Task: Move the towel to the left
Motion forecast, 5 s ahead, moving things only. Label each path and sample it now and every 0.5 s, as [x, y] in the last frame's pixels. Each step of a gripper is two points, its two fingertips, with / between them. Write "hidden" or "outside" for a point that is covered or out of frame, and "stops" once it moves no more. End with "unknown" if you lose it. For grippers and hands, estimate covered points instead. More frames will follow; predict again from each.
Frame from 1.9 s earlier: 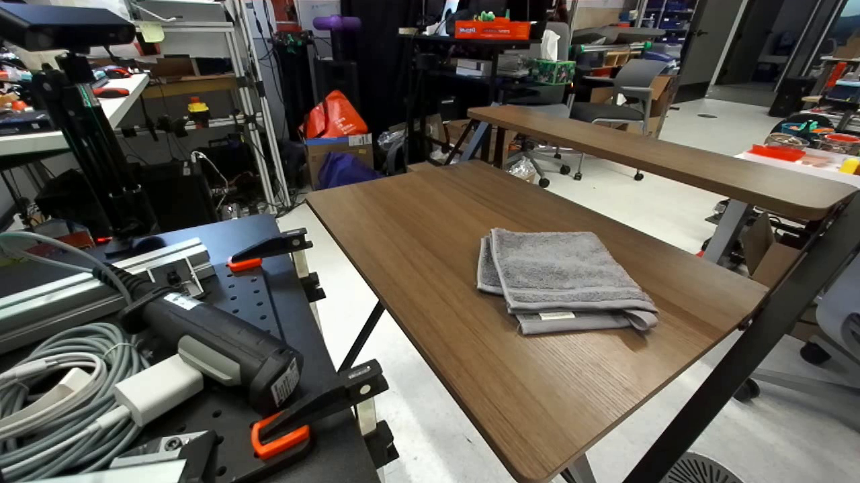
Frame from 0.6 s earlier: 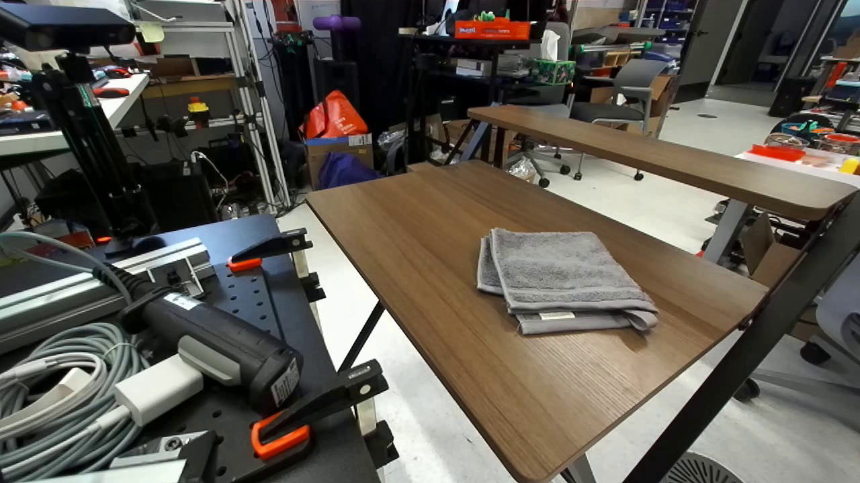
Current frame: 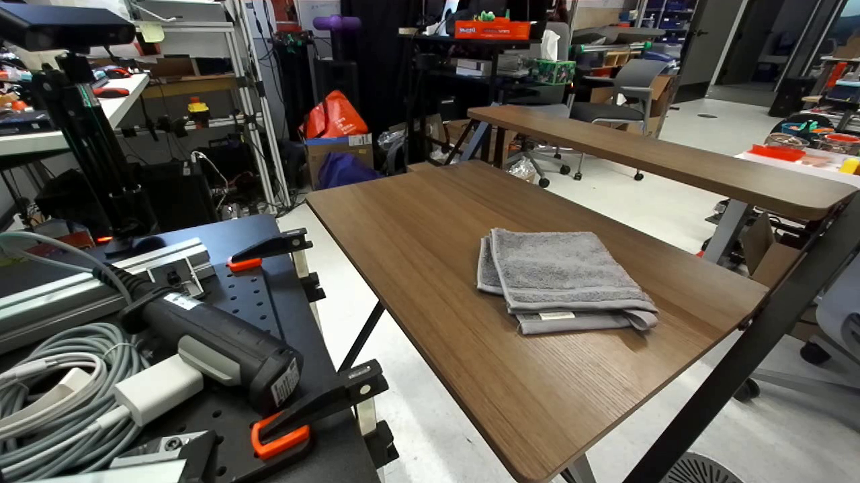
folded gray towel: [563, 279] [563, 279] [563, 279] [563, 279] [563, 279] [563, 279] [563, 279] [563, 279] [563, 279] [560, 280] [540, 274]
gripper: outside outside outside [430, 29]/[405, 32] [520, 105]/[493, 96] [544, 173]/[518, 153] [546, 221]/[522, 193] [535, 270]/[517, 235] [527, 290]/[510, 255] [523, 303]/[506, 268] [500, 299]/[485, 268]

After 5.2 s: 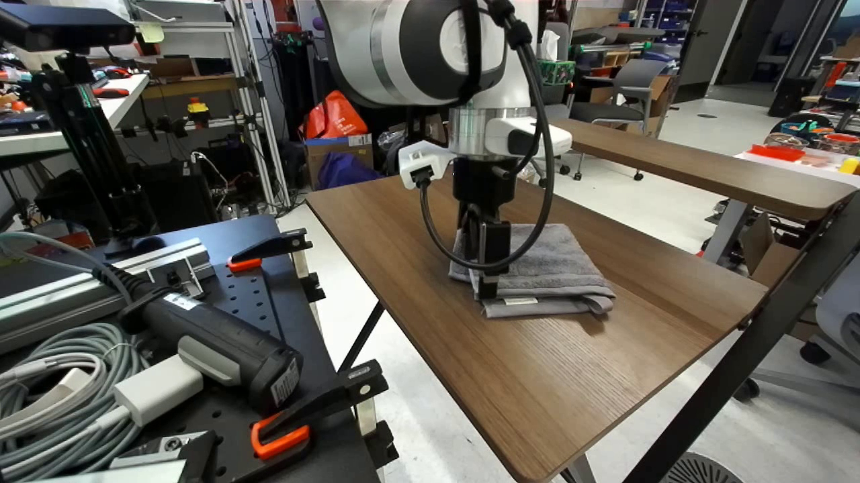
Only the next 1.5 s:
folded gray towel: [528, 270] [482, 246] [461, 231] [442, 216]
gripper: [488, 295]/[472, 266] [448, 275]/[431, 253] [417, 247]/[399, 231] [419, 219]/[400, 205]

